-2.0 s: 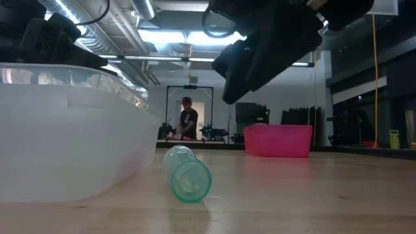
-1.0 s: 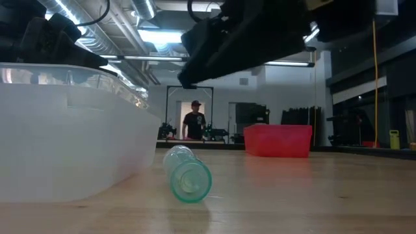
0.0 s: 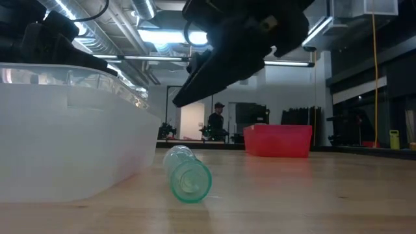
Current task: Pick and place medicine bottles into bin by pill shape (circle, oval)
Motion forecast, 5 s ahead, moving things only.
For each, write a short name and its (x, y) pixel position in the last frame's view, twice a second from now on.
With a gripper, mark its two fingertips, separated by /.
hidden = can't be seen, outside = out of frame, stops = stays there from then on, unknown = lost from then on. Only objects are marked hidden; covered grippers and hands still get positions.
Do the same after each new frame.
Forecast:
clear green-tinted medicine bottle: (187, 173) (187, 173) (187, 173) (188, 173) (189, 173) (189, 171) (158, 132) (119, 82) (81, 33) hidden hidden
robot's right gripper: (184, 97)/(174, 104) (175, 93)/(183, 114) (187, 98)/(206, 121) (165, 72)/(187, 101) (159, 136)/(191, 152) (166, 192)/(199, 189) (208, 186)/(220, 181) (161, 77)/(175, 78) (63, 32)/(86, 45) (63, 32)/(87, 46) (47, 23)/(98, 53)

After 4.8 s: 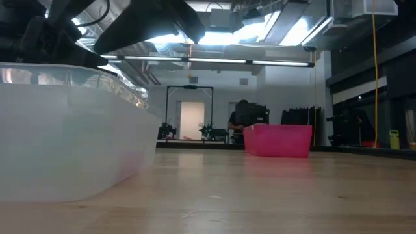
robot's right gripper: (53, 27)/(96, 51) outside/(77, 49) outside outside outside (282, 17)/(270, 36) (340, 0)/(313, 31) (390, 16)/(351, 44) (368, 44)/(340, 61) (384, 42)/(351, 58) (383, 45)/(351, 62)

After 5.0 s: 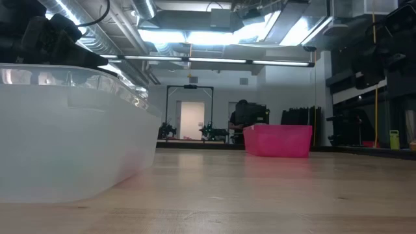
robot's right gripper: (383, 45)/(351, 62) (383, 45)/(351, 62) (383, 45)/(351, 62) (383, 45)/(351, 62) (383, 45)/(351, 62) (383, 45)/(351, 61) (389, 43)/(355, 60) (398, 21)/(360, 43) (368, 33)/(342, 51) (353, 41)/(333, 56) (350, 43)/(332, 58)

